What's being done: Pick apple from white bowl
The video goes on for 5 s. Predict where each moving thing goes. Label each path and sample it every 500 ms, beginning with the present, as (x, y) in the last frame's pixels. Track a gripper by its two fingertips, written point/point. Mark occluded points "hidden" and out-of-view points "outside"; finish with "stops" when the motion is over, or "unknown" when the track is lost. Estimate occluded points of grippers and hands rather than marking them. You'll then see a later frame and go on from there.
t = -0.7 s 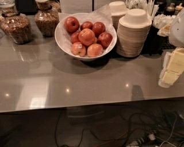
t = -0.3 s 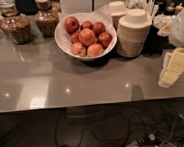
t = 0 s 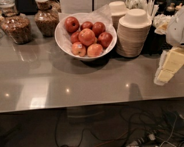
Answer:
robot gripper: (158, 83)/(155, 32) (135, 69)/(140, 20) (114, 53)/(126, 9) (101, 40)/(117, 1) (101, 40)/(116, 2) (92, 39)/(105, 2) (86, 39)/(96, 8) (83, 40)/(90, 17) (82, 43)/(89, 21) (82, 44)/(87, 23) (81, 46)/(87, 26)

